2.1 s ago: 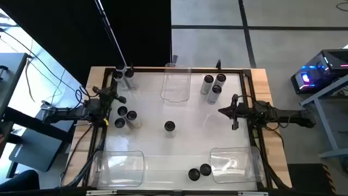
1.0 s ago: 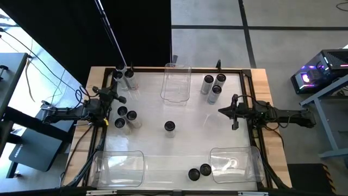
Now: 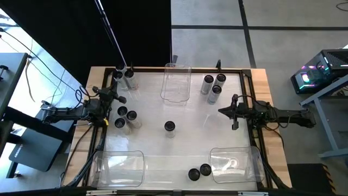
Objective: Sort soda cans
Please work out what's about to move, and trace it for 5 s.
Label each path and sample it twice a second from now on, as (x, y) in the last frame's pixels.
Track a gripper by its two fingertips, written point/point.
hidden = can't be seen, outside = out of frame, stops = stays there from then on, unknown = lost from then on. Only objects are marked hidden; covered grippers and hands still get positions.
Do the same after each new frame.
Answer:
robot's right gripper: (218, 110)/(218, 110) (218, 110)/(218, 110) (224, 103)/(224, 103) (251, 98)/(251, 98) (227, 91)/(227, 90) (222, 98)/(225, 92) (221, 94)/(228, 88) (218, 94)/(225, 88) (217, 93)/(223, 87) (215, 95)/(221, 89) (215, 95)/(220, 88)

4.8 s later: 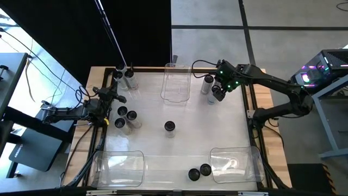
clear bottle with black cap: (214, 95) (214, 95) (214, 95) (216, 96) (225, 110) (237, 157) (222, 173) (221, 169) (220, 166) (219, 163) (219, 161)
robot's right gripper: (215, 95)/(221, 88) (212, 95)/(219, 88) (211, 94)/(218, 87) (213, 95)/(218, 89) (223, 107)/(229, 100) (234, 157)/(239, 148) (221, 165)/(224, 155) (218, 163)/(221, 154) (216, 161)/(219, 151) stops

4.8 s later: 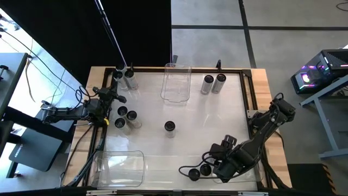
robot's right gripper: (215, 159)/(219, 149) (215, 161)/(219, 150) (213, 161)/(218, 147) (217, 161)/(222, 148) (219, 161)/(223, 151) (216, 159)/(219, 149) (213, 160)/(217, 148) (211, 159)/(215, 146) (201, 169)/(201, 153) (203, 176)/(201, 161) (203, 178)/(201, 163)

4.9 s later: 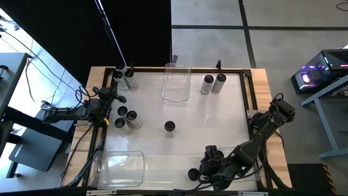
clear bottle with black cap: (204, 169) (204, 156) (204, 142) (204, 129) (229, 132) (243, 160) (227, 168) (219, 171) (217, 170) stops
robot's right gripper: (203, 178)/(201, 163) (203, 176)/(201, 164) (200, 168)/(199, 157) (205, 133)/(209, 123) (229, 134)/(232, 124) (239, 160)/(242, 150) (225, 174)/(227, 163) (218, 175)/(220, 164) (216, 176)/(217, 165) stops

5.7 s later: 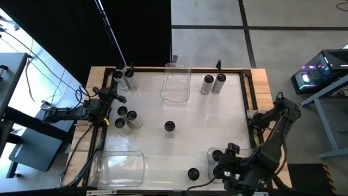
clear bottle with black cap: (194, 174) (194, 174) (194, 174) (194, 174) (194, 174) (194, 174) (194, 174) (194, 174) (194, 174) (193, 173) (195, 166)
robot's right gripper: (216, 175)/(218, 160) (204, 183)/(201, 166) (192, 160)/(189, 146) (188, 154)/(187, 139) (186, 150)/(186, 135) (198, 159)/(199, 144) (192, 169)/(193, 154) (191, 176)/(190, 161) (190, 184)/(188, 169) (190, 180)/(189, 167) (188, 175)/(188, 164)

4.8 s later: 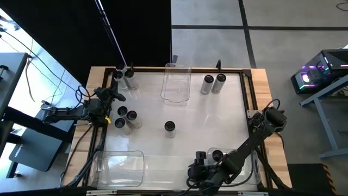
clear bottle with black cap: (193, 173) (197, 159) (222, 146) (236, 150) (235, 156) (235, 157) (231, 160) (228, 158) (226, 155) stops
robot's right gripper: (189, 179)/(189, 168) (191, 167)/(191, 155) (225, 147)/(225, 135) (236, 155)/(237, 144) (235, 160)/(238, 149) (234, 160)/(237, 150) (227, 164)/(231, 154) (223, 160)/(227, 152) (221, 157)/(225, 149) stops

